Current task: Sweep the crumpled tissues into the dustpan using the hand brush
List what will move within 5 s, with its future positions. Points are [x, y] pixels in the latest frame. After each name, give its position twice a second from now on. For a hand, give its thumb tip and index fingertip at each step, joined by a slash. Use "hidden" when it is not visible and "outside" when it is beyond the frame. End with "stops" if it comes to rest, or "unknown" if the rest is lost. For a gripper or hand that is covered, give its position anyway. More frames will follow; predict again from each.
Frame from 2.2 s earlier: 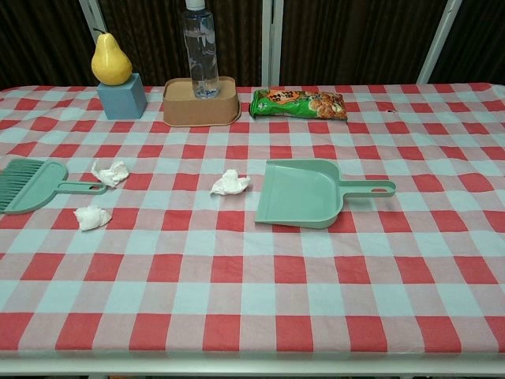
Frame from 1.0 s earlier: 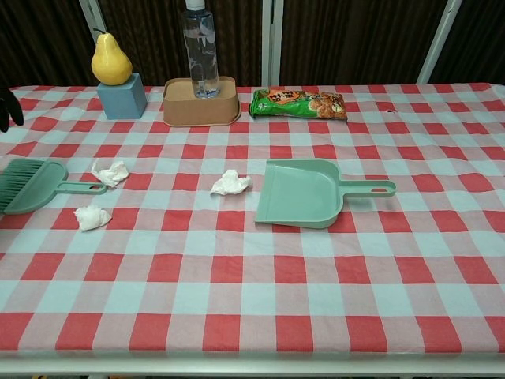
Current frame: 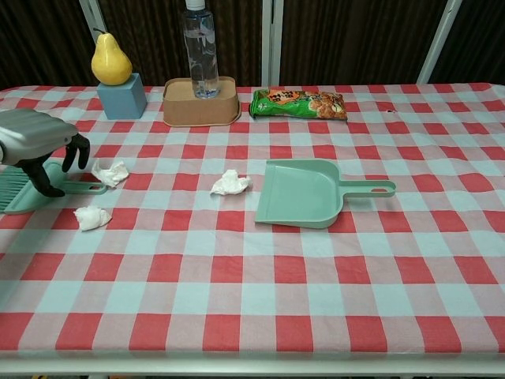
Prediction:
green hand brush: [38, 186] [38, 186] [37, 187] [37, 189] [25, 173] [9, 152] [6, 158] [7, 161] [7, 162] stops
left robot hand: [64, 194]/[81, 168] [69, 197]/[84, 174] [71, 195]/[83, 178] [73, 190]/[82, 176] [53, 177]/[61, 160] [28, 161]/[36, 141] [22, 168]/[32, 148] [23, 171]/[34, 151] [23, 173]/[35, 153] stops
right robot hand: outside outside outside outside outside [481, 175]/[446, 126] [383, 192]/[366, 163] [371, 195]/[360, 174] [366, 196]/[357, 179] [364, 194]/[354, 178] [359, 194]/[349, 177]

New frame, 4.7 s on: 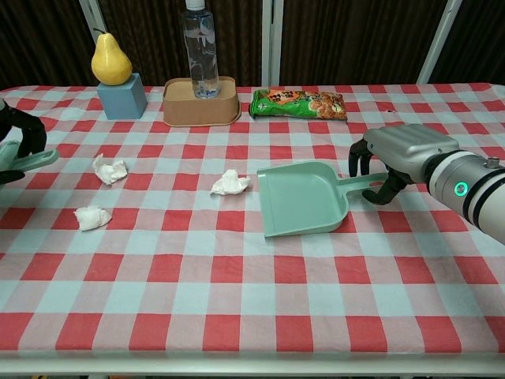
green hand brush: [8, 164] [7, 165] [13, 163] [54, 174] [117, 170] [145, 173] [94, 173] [96, 175] [144, 171] [192, 168] [220, 164]
green dustpan: [311, 197] [311, 193] [312, 176] [310, 177] [285, 188] [264, 187] [259, 188] [255, 188] [249, 189] [239, 192] [236, 193]
crumpled white tissue: [110, 171] [110, 171] [110, 171] [111, 171] [118, 171] hidden [170, 182] [170, 182] [170, 182] [200, 186] [226, 186]
crumpled white tissue: [92, 218] [92, 218] [92, 218] [92, 218] [92, 218] [92, 218] [92, 218] [101, 216] [139, 210] [185, 208] [214, 212]
crumpled white tissue: [230, 183] [230, 183] [230, 183] [229, 184] [221, 187] [214, 190] [212, 190] [210, 191] [204, 192] [210, 199] [238, 198]
left robot hand: [24, 174]/[36, 156] [23, 175]/[35, 155] [32, 167]/[41, 147] [83, 163]/[89, 146] [145, 160]/[151, 144] [171, 160]/[176, 144] [118, 155]/[119, 140] [118, 153]/[115, 141] [166, 148]/[163, 137] [215, 146]/[212, 134] [244, 140]/[239, 130]
right robot hand: [362, 193]/[353, 177] [358, 190]/[348, 173] [360, 170]/[351, 154] [357, 167]/[348, 152] [329, 179]/[320, 164] [307, 179]/[299, 164] [301, 178]/[294, 164] [298, 178]/[290, 163] [292, 179]/[284, 164] [282, 183]/[275, 168] [280, 187]/[274, 172]

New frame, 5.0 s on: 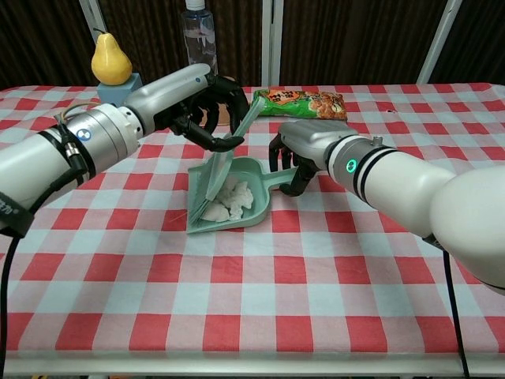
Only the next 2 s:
green hand brush: [220, 164] [202, 147] [133, 158] [95, 173] [99, 187]
green dustpan: [236, 193] [235, 193] [240, 199] [242, 203] [242, 203]
crumpled white tissue: [214, 212] [219, 212] [226, 220] [231, 224] [231, 224]
crumpled white tissue: [238, 198] [243, 201] [249, 205] [253, 207] [253, 207]
left robot hand: [244, 140]/[239, 130] [223, 118]/[219, 109] [160, 137]/[159, 122] [117, 150]/[129, 124] [110, 153]/[136, 115]
right robot hand: [280, 187]/[274, 172] [280, 191]/[275, 175] [287, 192]/[273, 157] [315, 169]/[297, 120] [352, 136]/[335, 81]

